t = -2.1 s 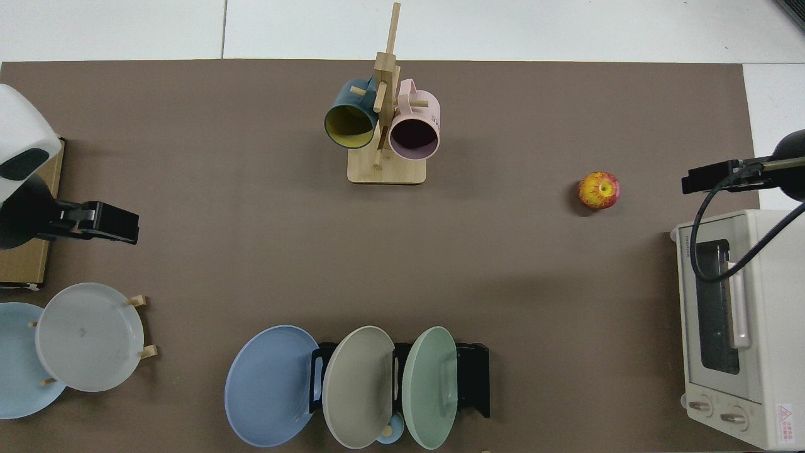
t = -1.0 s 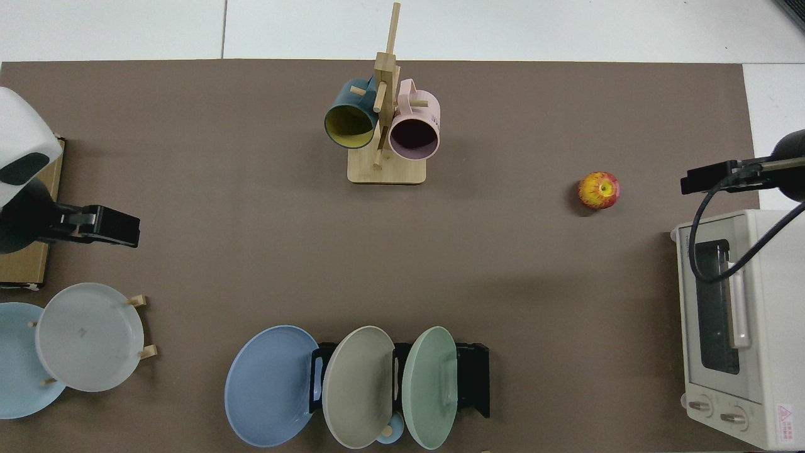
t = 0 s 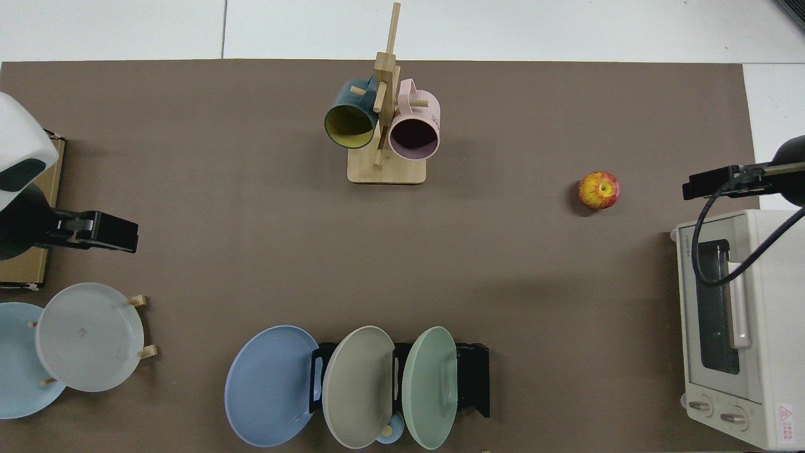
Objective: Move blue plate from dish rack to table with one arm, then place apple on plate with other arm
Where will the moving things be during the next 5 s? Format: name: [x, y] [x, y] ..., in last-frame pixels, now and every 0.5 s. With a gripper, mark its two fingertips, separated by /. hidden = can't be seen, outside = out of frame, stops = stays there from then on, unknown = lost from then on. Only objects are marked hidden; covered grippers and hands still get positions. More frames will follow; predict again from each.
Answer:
robot's left gripper: [131, 244]/[52, 241] [133, 257]/[55, 254] [148, 282]/[73, 278] [210, 317]/[145, 310] [274, 350]/[219, 342] [275, 361]/[221, 354] [274, 382]/[224, 375] [277, 391]/[227, 383] [282, 394]/[246, 389] [264, 388]/[255, 387] [254, 376]/[244, 374]
robot's right gripper: [751, 190]/[689, 193] [752, 192]/[690, 195] [753, 193]/[690, 195] [753, 197]/[690, 200] [744, 206]/[684, 204] [710, 202]/[655, 200] [681, 181]/[631, 178] [659, 176]/[612, 175] [645, 178]/[600, 176] [632, 175]/[587, 175] [622, 176]/[579, 177]

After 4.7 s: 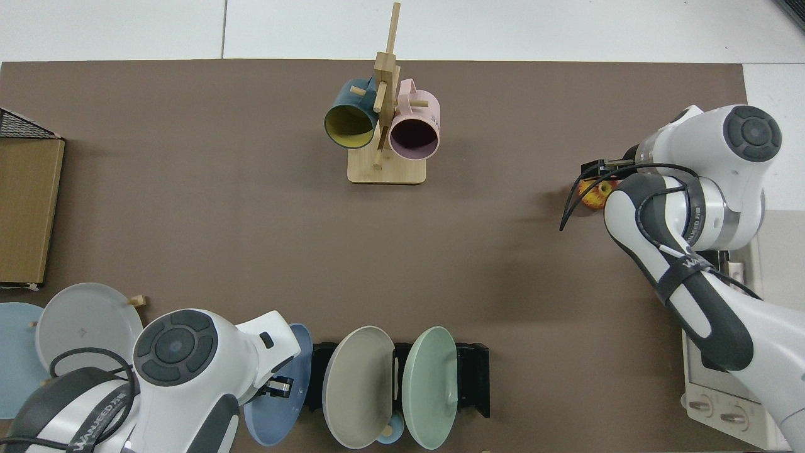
blue plate: [278, 384] [266, 365] [253, 312] [271, 275] [296, 254] [331, 250] [370, 254] [396, 256] stops
red-yellow apple: [599, 190] [599, 190] [599, 190] [599, 190] [598, 191] [597, 191] [594, 192] [587, 194] [571, 206] [541, 215] [506, 222]
robot's left gripper: [258, 384]/[249, 382] [249, 369]/[239, 368] [235, 317]/[225, 316] [244, 275]/[236, 276] [272, 257]/[266, 259] [318, 256]/[313, 257] [362, 263]/[356, 264] [377, 257]/[347, 262] [330, 246]/[285, 246] [226, 240]/[163, 233] [193, 233]/[122, 226]
robot's right gripper: [628, 178]/[584, 178] [619, 177]/[576, 178] [618, 180]/[575, 181] [615, 185]/[573, 185] [610, 188]/[575, 187] [610, 192]/[575, 191] [605, 187]/[568, 185] [602, 190]/[563, 187] [588, 202]/[549, 199] [561, 212]/[522, 212] [528, 214]/[489, 216]

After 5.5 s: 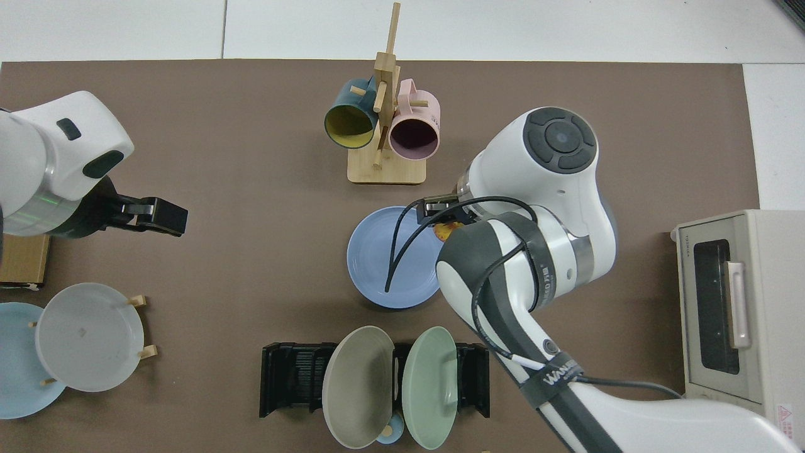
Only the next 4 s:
red-yellow apple: [450, 228] [418, 237] [399, 249] [399, 259] stops
robot's left gripper: [177, 228]/[105, 223] [174, 227]/[101, 222] [165, 225]/[91, 221] stops
robot's right gripper: [465, 220]/[425, 222] [422, 232]/[384, 234] [419, 242]/[383, 245] [420, 253]/[384, 254] [422, 247]/[378, 248] [490, 201]/[442, 198] [578, 168]/[529, 165] [663, 157]/[609, 159] [727, 186]/[666, 184]

